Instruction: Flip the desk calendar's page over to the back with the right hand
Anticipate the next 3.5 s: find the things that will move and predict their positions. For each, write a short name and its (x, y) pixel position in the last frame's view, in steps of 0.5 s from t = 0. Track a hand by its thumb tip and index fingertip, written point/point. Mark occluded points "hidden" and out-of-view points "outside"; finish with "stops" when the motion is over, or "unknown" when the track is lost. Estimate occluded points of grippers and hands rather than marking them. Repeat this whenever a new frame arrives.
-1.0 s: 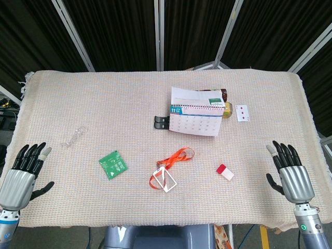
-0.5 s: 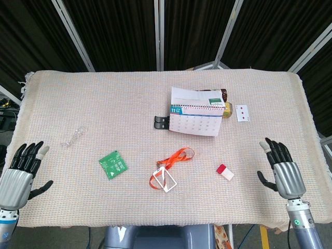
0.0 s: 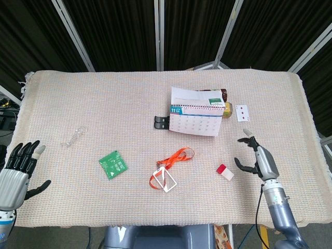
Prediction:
white desk calendar page: (196, 121) (196, 121) (196, 121) (196, 123) (199, 105) (201, 96) (198, 93) (196, 105)
left robot hand: (50, 181)/(45, 146) (50, 181)/(45, 146) (51, 181)/(45, 146) (51, 181)/(46, 146) (53, 181)/(48, 146) (53, 179)/(49, 144) (53, 176)/(49, 141) (52, 176)/(47, 141)
right robot hand: (235, 158)/(244, 130) (227, 154)/(238, 133) (216, 153)/(224, 133) (206, 151)/(214, 133) (201, 139)/(200, 122) (200, 124)/(201, 100) (200, 123)/(202, 91) (200, 126)/(201, 94)

